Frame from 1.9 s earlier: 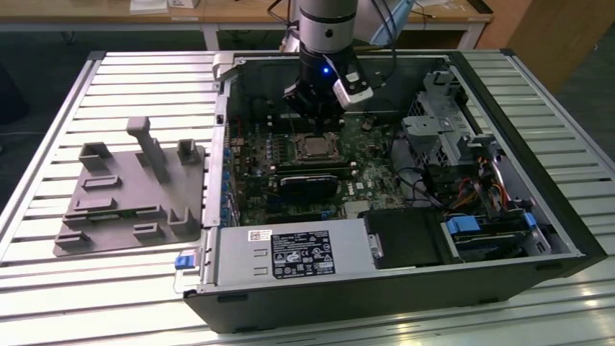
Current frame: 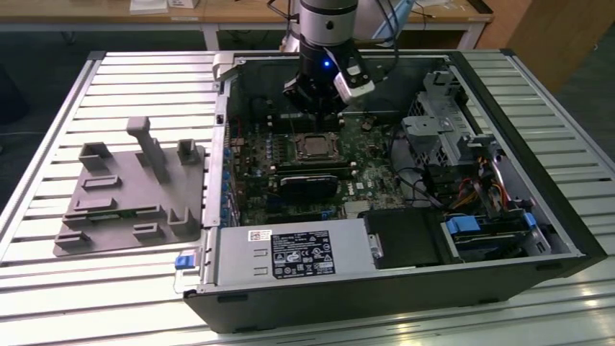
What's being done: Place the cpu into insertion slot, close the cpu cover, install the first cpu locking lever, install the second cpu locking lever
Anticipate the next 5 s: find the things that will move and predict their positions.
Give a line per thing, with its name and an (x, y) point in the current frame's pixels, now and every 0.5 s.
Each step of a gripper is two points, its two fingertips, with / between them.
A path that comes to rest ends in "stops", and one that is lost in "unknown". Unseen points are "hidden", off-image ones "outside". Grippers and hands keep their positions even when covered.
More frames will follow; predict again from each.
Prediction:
gripper: (319, 132)/(319, 132) (319, 132)/(319, 132) (317, 132)/(317, 132) (312, 133)/(312, 133) (307, 133)/(307, 133) (302, 133)/(302, 133) (298, 133)/(298, 133) (294, 133)/(294, 133) stops

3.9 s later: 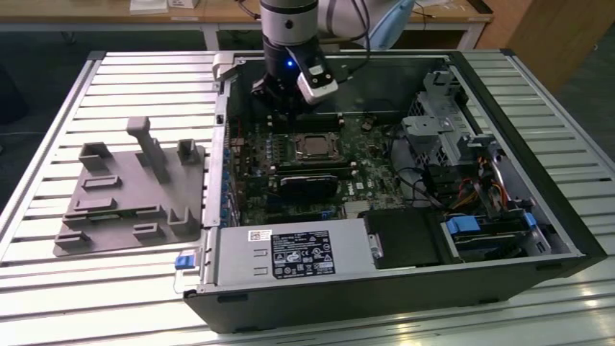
gripper: (293, 133)/(293, 133) (294, 132)/(293, 132) (293, 132)/(292, 132) (291, 131)/(291, 131) (288, 128)/(288, 128) (285, 125)/(285, 125) (284, 124)/(284, 124) (283, 124)/(283, 124) (282, 123)/(282, 123) stops

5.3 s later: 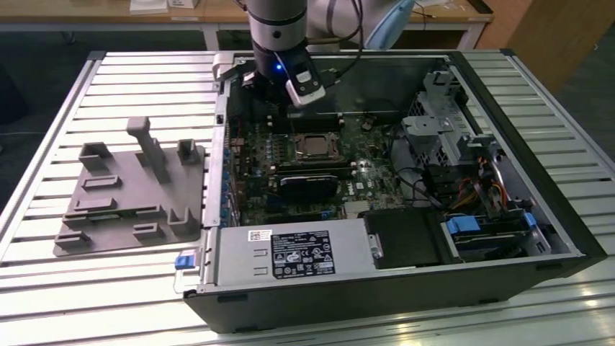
metal cpu locking lever: (292, 122) (296, 121) (308, 126) stops
gripper: (285, 119)/(285, 119) (292, 119)/(292, 119) (303, 118)/(302, 118) (305, 118)/(305, 118) (307, 118)/(307, 118) (312, 119)/(312, 119) (315, 121)/(315, 121) (315, 123)/(315, 123) stops

